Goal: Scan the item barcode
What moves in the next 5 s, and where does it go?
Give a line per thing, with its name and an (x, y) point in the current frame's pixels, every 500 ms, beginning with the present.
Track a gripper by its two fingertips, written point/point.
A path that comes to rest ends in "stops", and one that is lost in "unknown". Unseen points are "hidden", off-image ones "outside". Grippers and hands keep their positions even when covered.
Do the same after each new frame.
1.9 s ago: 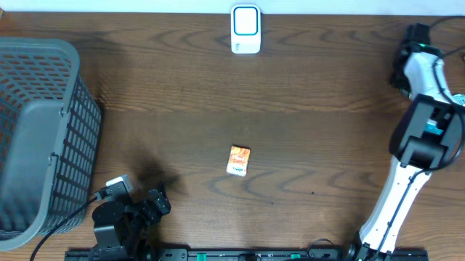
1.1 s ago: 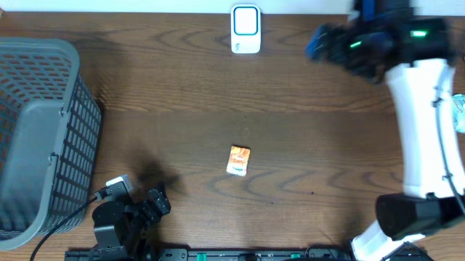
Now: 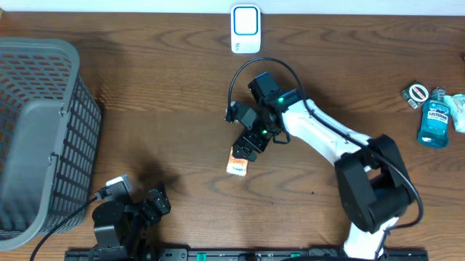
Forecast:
orange and white tissue pack: (238, 160) (242, 160) (248, 158) (253, 146) (253, 90) (252, 33) hidden hidden hidden hidden (405, 128)
right gripper: (235, 153)/(251, 159) (243, 153)/(251, 158) (252, 152)/(260, 156) (259, 141)/(266, 144) (258, 90)/(265, 90) (256, 39)/(264, 35) (279, 34)/(287, 29) (318, 60)/(326, 56) (357, 85)/(365, 83) (384, 86)/(398, 77) (404, 69)/(426, 49)

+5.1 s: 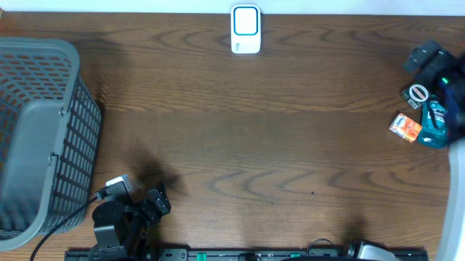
left gripper: (125, 194)/(161, 184) (125, 194)/(161, 184) (125, 194)/(161, 184) (125, 194)/(161, 184) (125, 194)/(161, 184) (125, 194)/(161, 184) (125, 194)/(161, 184) (125, 194)/(161, 184) (125, 183)/(162, 176) (124, 157)/(164, 157) (121, 146)/(163, 149)
right gripper: (408, 66)/(432, 44) (424, 107)/(443, 67) (405, 174)/(424, 134) (390, 160)/(425, 140) (374, 147)/(426, 145) (352, 146)/(401, 147) (339, 146)/(382, 147) stops

